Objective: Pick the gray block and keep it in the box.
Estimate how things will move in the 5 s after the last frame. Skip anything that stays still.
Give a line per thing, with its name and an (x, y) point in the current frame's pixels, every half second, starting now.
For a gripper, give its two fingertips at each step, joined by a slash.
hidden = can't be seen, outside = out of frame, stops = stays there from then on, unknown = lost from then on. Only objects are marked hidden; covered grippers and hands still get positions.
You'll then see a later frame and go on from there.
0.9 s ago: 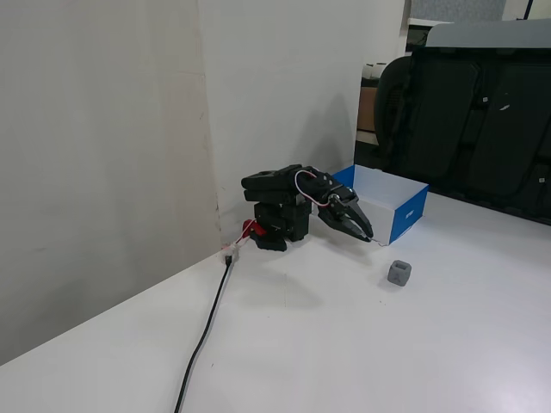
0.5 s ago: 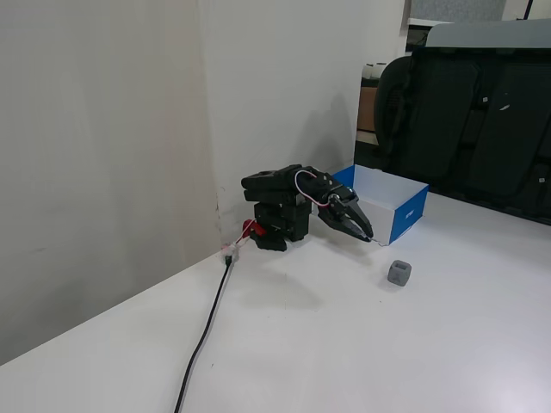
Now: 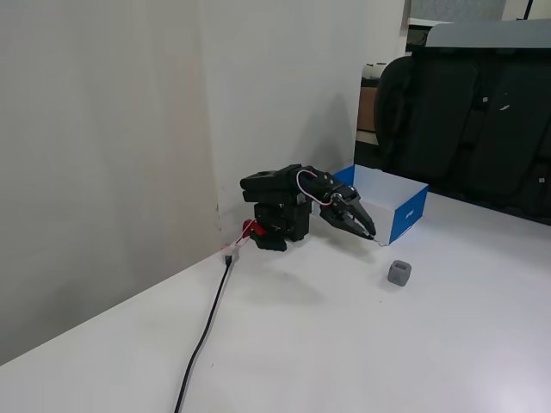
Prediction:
gray block: (399, 273) (399, 273) (399, 273) (399, 273) (399, 273) (401, 260) (405, 228) (387, 158) (384, 156) hidden hidden
black robot gripper: (373, 239)/(375, 235) (377, 199)/(380, 194) (390, 228)/(394, 225) (388, 245)/(402, 244) (386, 262)/(410, 263) (388, 260)/(416, 260) (394, 229)/(418, 225) (381, 167)/(396, 151) (382, 168)/(393, 155) (396, 181)/(402, 173) (387, 219)/(391, 214)

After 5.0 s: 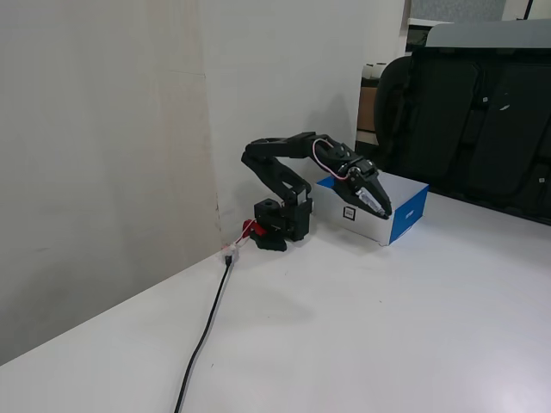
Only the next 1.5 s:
black robot gripper: (387, 219)/(391, 214) (374, 228)/(377, 223) (366, 238)/(371, 231) (366, 245)/(380, 232)

